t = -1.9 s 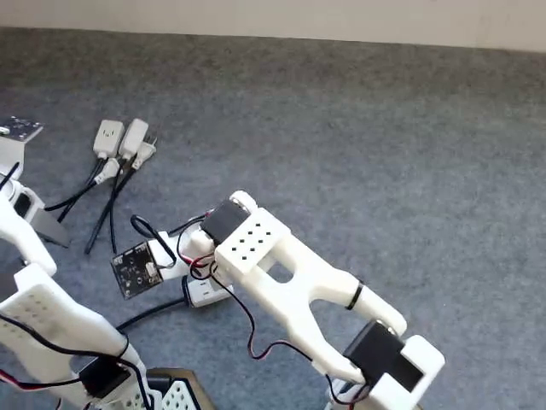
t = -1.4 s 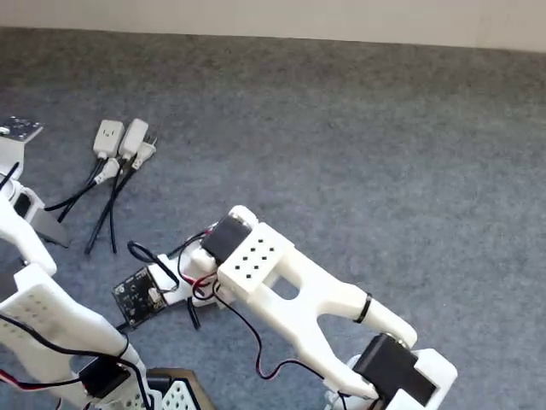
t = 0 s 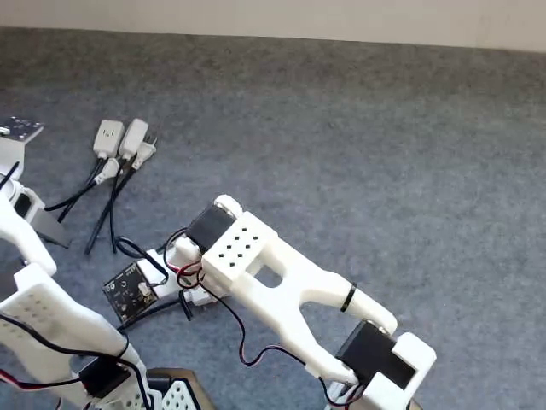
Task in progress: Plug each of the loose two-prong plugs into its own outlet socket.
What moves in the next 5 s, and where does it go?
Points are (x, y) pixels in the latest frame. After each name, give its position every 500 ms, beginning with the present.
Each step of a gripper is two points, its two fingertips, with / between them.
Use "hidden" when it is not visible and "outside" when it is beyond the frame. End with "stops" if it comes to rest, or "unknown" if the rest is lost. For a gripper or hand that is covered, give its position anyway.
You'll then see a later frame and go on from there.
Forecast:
white two-prong plug with black cord: (203, 277) (202, 275) (206, 272) (205, 271) (195, 267) (185, 264) (181, 264) (181, 270) (173, 264) (209, 217) (271, 201)
left gripper: (67, 239)/(68, 247) (67, 239)/(68, 247) (67, 238)/(67, 246) (67, 238)/(67, 246) (67, 238)/(67, 246) (67, 238)/(67, 246) (67, 238)/(67, 246) (67, 238)/(67, 246) (67, 238)/(67, 246) (95, 226)/(94, 234) (167, 225)/(165, 233)
right gripper: (212, 283)/(206, 270) (211, 282)/(205, 269) (214, 278)/(208, 266) (213, 278)/(207, 265) (205, 274)/(200, 261) (196, 271)/(192, 257) (190, 271)/(186, 257) (190, 276)/(186, 263) (182, 270)/(179, 256) (212, 225)/(218, 213) (267, 209)/(282, 202)

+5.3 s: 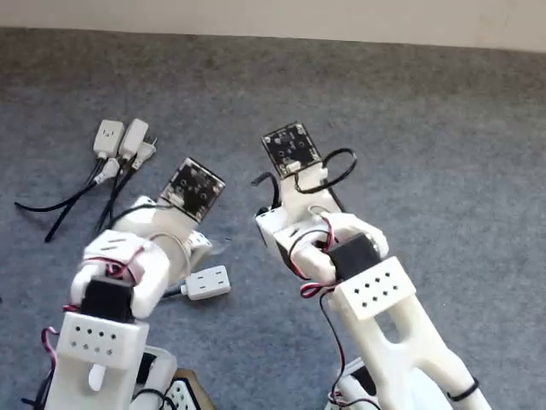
white two-prong plug with black cord: (277, 220) (260, 249) (270, 243) (275, 255) (258, 238) (241, 222) (227, 213) (223, 231) (219, 248) (216, 255) (214, 255)
left gripper: (224, 244)/(220, 253) (241, 251)/(237, 259) (260, 280)/(257, 288) (244, 244)/(241, 254) (182, 220)/(181, 230) (121, 197)/(121, 206) (67, 179)/(69, 188) (45, 187)/(47, 196) (23, 195)/(26, 203) (19, 196)/(21, 204) (19, 196)/(21, 204)
right gripper: (271, 227)/(287, 221) (255, 255)/(270, 248) (264, 249)/(280, 243) (270, 260)/(285, 252) (254, 246)/(269, 239) (239, 233)/(253, 225) (225, 225)/(240, 218) (220, 242)/(234, 234) (214, 259)/(229, 251) (211, 265)/(226, 257) (209, 264)/(224, 257)

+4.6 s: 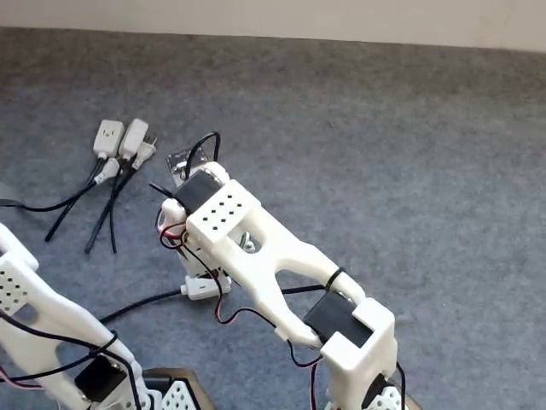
white two-prong plug with black cord: (216, 256) (214, 255) (214, 256) (214, 258) (216, 262) (217, 267) (217, 271) (218, 275) (218, 277) (218, 277) (215, 271)
left gripper: (19, 196)/(21, 204) (19, 196)/(21, 204) (17, 198)/(19, 205) (16, 198)/(19, 205) (16, 198)/(19, 205) (12, 194)/(16, 204) (6, 188)/(13, 202) (48, 180)/(53, 192) (129, 223)/(131, 244) (177, 270)/(183, 303) (200, 278)/(211, 308)
right gripper: (211, 266)/(225, 258) (209, 264)/(224, 256) (209, 265)/(224, 258) (209, 266)/(224, 259) (210, 269)/(225, 262) (209, 273)/(226, 263) (206, 277)/(228, 263) (264, 209)/(299, 196) (336, 223)/(374, 216) (356, 281)/(386, 276) (355, 288)/(384, 283)

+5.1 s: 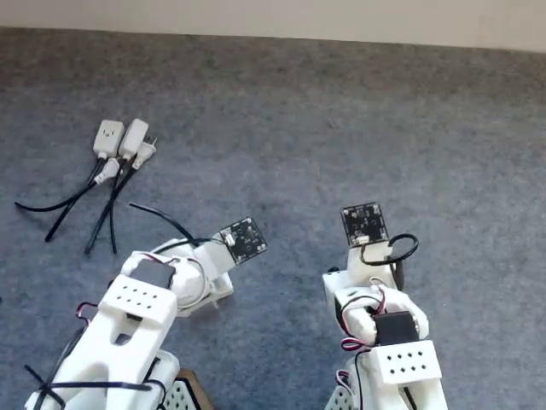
white outlet socket with black cord: (209, 288) (189, 266) hidden (32, 171) (40, 179) (44, 184) stops
white two-prong plug with black cord: (214, 270) (201, 251) (68, 198) (27, 154) (36, 160) (42, 164) (42, 164) hidden (42, 164) stops
white outlet socket with black cord: (133, 139) (133, 139) (133, 139) (133, 139) (133, 139) (133, 139) (133, 139) (133, 139) hidden hidden (177, 178)
left gripper: (205, 278)/(217, 307) (189, 259)/(203, 288) (67, 205)/(85, 227) (22, 167)/(44, 179) (26, 173)/(50, 188) (29, 178)/(53, 193) outside (89, 138)/(112, 153) (120, 143)/(143, 158) (130, 145)/(151, 159) (166, 176)/(184, 194)

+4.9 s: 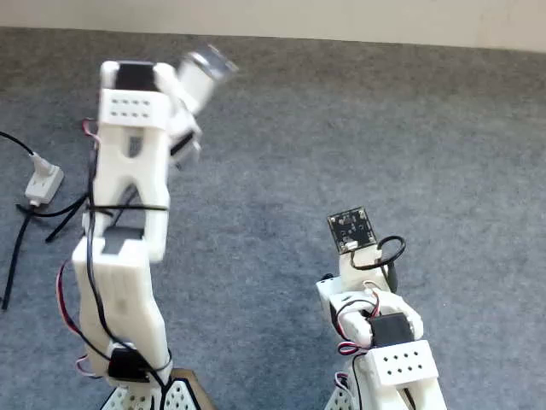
white outlet socket with black cord: (173, 152) (193, 280) (187, 280) (178, 269) (177, 264) (180, 277) (181, 280) (181, 280) (181, 280) (182, 298) (183, 306)
left gripper: (162, 152)/(182, 168) (181, 270)/(193, 296) (175, 267)/(191, 289) (155, 229)/(171, 246) (154, 249)/(166, 263) (145, 243)/(155, 254) (158, 259)/(166, 268) (162, 260)/(169, 268) (164, 270)/(171, 279) (159, 261)/(166, 271) (158, 259)/(165, 270)

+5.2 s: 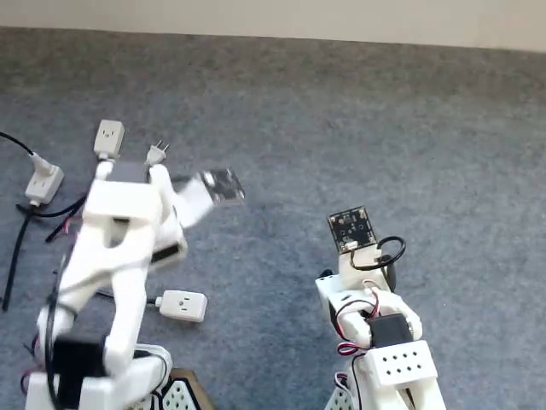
white outlet socket with black cord: (183, 306) (183, 305) (185, 299) (187, 292) (188, 296) (189, 296) (181, 267) (184, 265) (190, 272) stops
left gripper: (159, 261)/(165, 271) (170, 294)/(175, 326) (170, 284)/(176, 312) (156, 267)/(163, 286) (154, 276)/(161, 296) (171, 283)/(179, 312) (170, 256)/(182, 280) (160, 249)/(173, 268) (150, 249)/(162, 266) (152, 243)/(164, 262) (181, 258)/(197, 281)

